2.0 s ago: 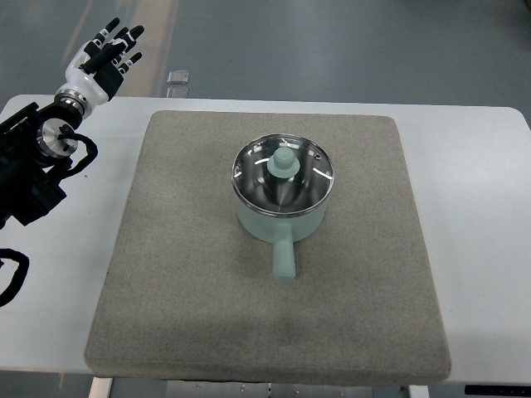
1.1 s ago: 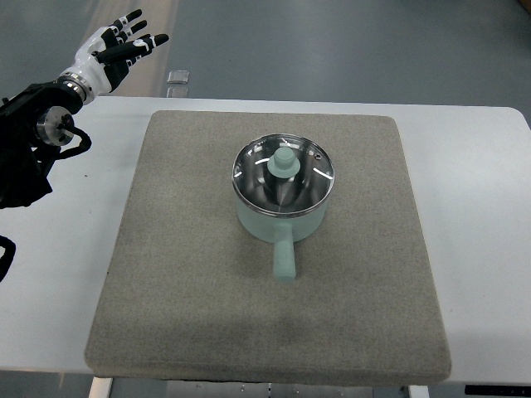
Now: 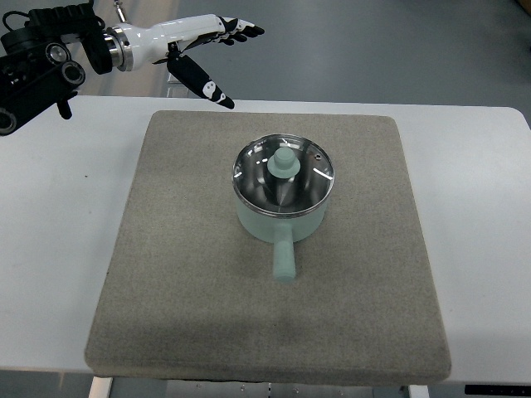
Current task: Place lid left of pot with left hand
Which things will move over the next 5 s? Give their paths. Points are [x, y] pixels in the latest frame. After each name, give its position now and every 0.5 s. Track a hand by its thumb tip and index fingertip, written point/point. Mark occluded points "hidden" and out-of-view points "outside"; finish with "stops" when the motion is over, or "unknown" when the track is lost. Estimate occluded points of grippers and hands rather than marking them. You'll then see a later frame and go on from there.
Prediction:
white and black left robot hand: [233, 106]/[263, 32] [249, 160]/[306, 94] [237, 170]/[312, 120] [220, 165]/[297, 132] [226, 170]/[303, 143] [230, 168]/[307, 143] [232, 171]/[308, 147] [230, 173]/[304, 151] [231, 173]/[304, 153] [245, 167]/[306, 153] [257, 172]/[302, 163]

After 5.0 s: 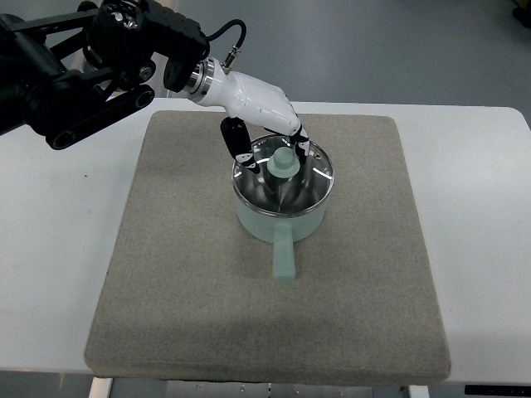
glass lid with mint green knob: [283, 174] [283, 174] [283, 174] [282, 174] [282, 173] [283, 168] [273, 155] [221, 126] [179, 128] [159, 152] [162, 165]
white and black left robot hand: [258, 172]/[302, 163] [260, 165]/[299, 159] [266, 166]/[299, 161] [270, 166]/[297, 162] [273, 164]/[295, 161] [274, 159]/[297, 156] [263, 146]/[285, 142] [212, 118]/[232, 111] [170, 119]/[189, 112] [151, 144]/[169, 136] [154, 158]/[172, 150]

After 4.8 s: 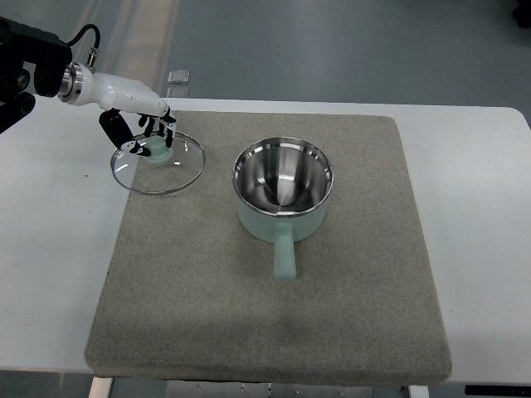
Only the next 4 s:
glass lid with mint green knob: [158, 163] [168, 170] [175, 174] [178, 174] stops
white and black left robot hand: [150, 154]/[168, 147] [159, 162]/[177, 155] [166, 167]/[183, 160] [164, 169]/[191, 154] [166, 152]/[204, 113] [177, 103]/[198, 38] [172, 48]/[153, 0] [156, 49]/[128, 0] [136, 54]/[105, 9]

